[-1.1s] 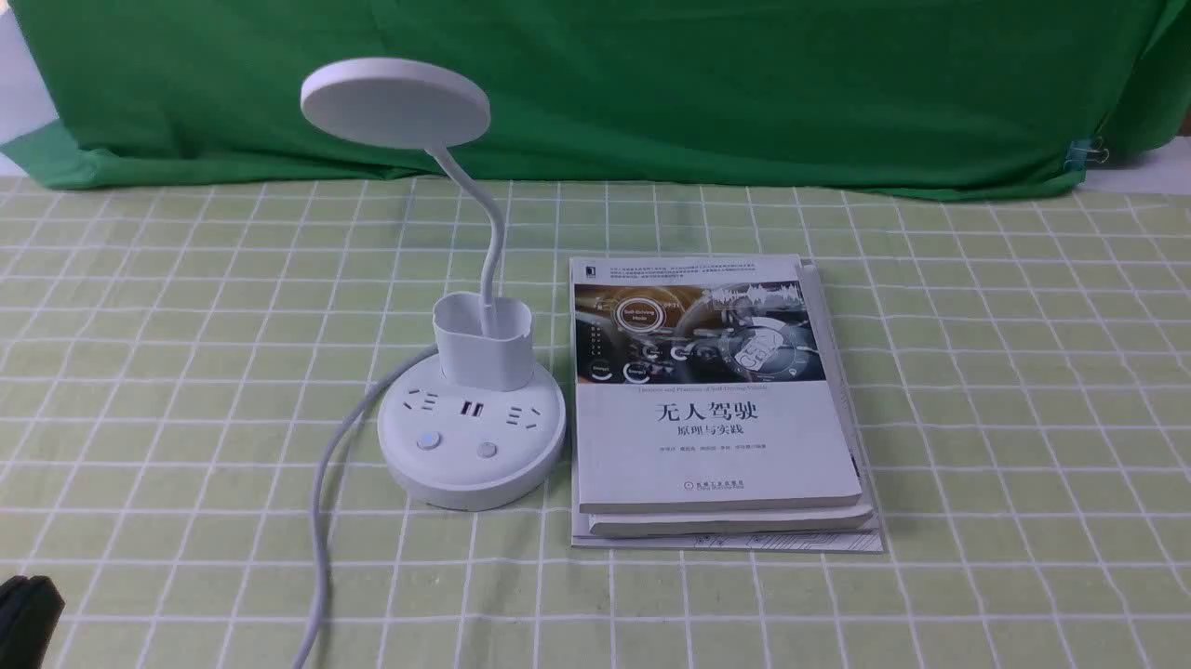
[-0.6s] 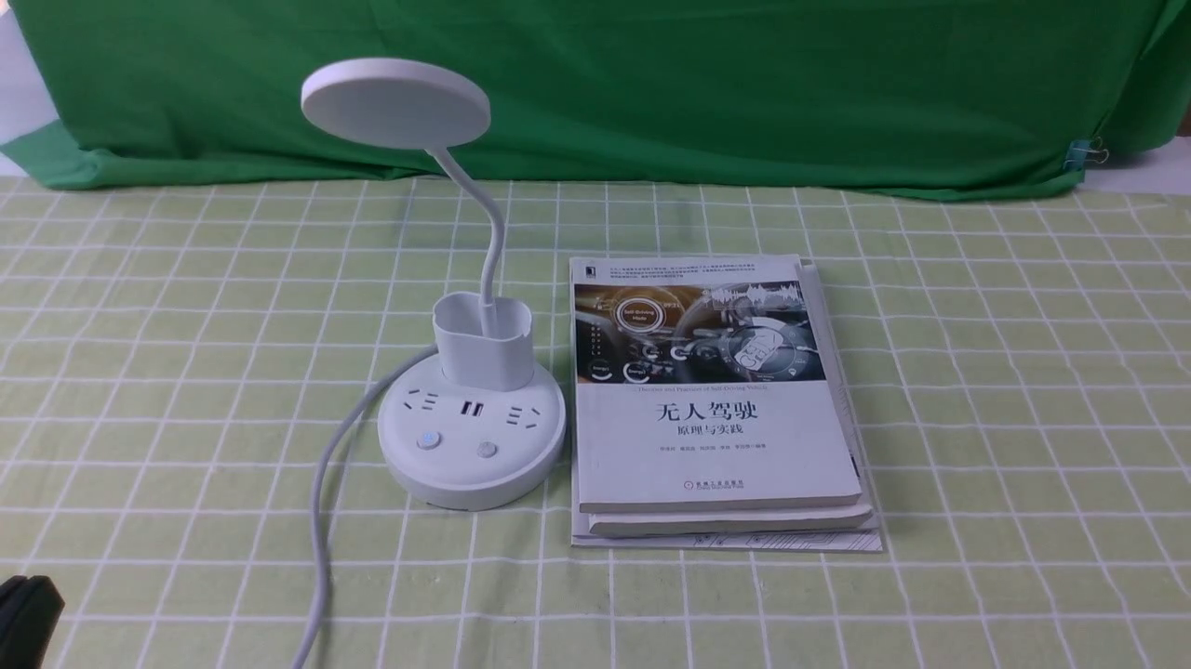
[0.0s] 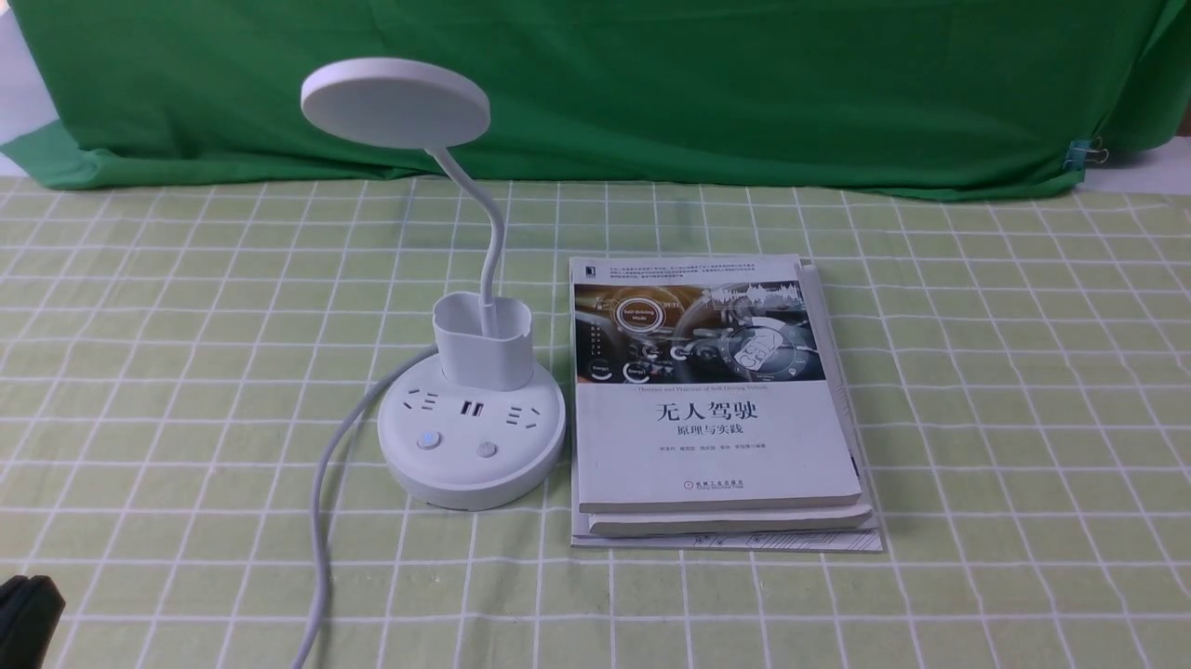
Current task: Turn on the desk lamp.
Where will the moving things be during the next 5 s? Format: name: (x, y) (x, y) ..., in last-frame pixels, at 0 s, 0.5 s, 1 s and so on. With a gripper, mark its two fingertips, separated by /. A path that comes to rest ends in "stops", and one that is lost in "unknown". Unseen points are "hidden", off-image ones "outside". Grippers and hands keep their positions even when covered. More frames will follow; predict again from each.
robot's left gripper: (26, 605)/(30, 605) outside outside (150, 329)/(154, 329) (346, 453)/(349, 453) (483, 435)/(486, 436) (487, 438)/(489, 439) (489, 435)/(491, 436) (489, 438)/(491, 439) (486, 442)/(489, 443) (401, 421)/(404, 423)

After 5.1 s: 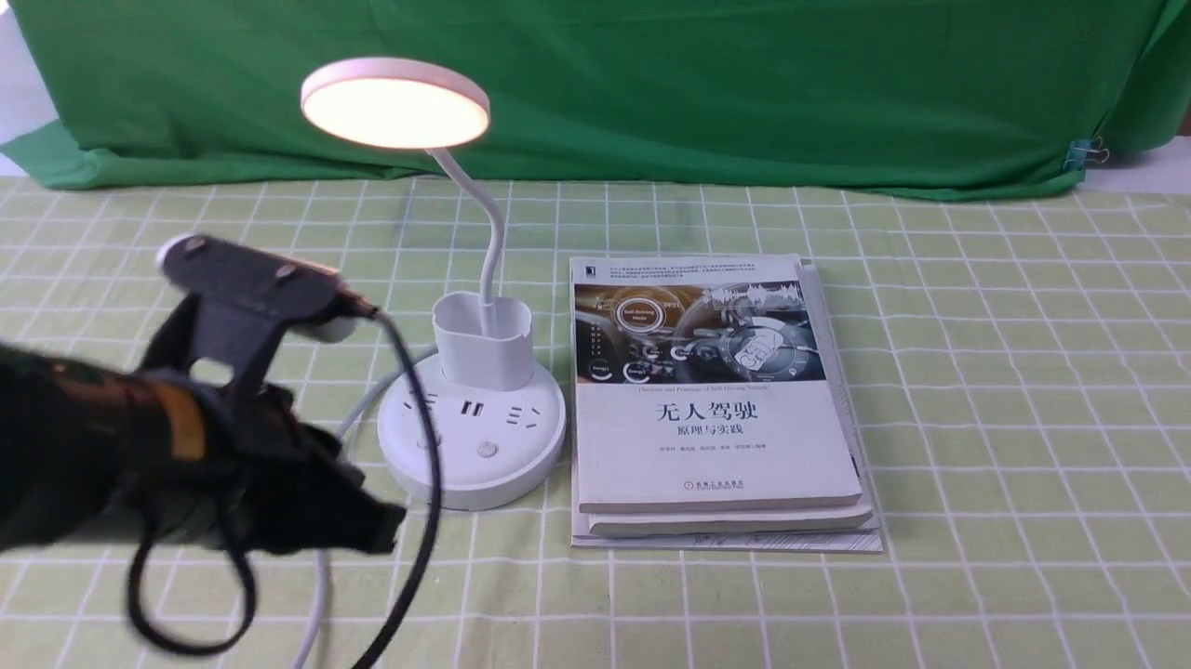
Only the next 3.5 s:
robot's left gripper: (341, 489)/(344, 490) (187, 483)/(191, 484) (156, 482)/(160, 484) (59, 531)/(64, 532) outside outside outside/(0, 615) outside

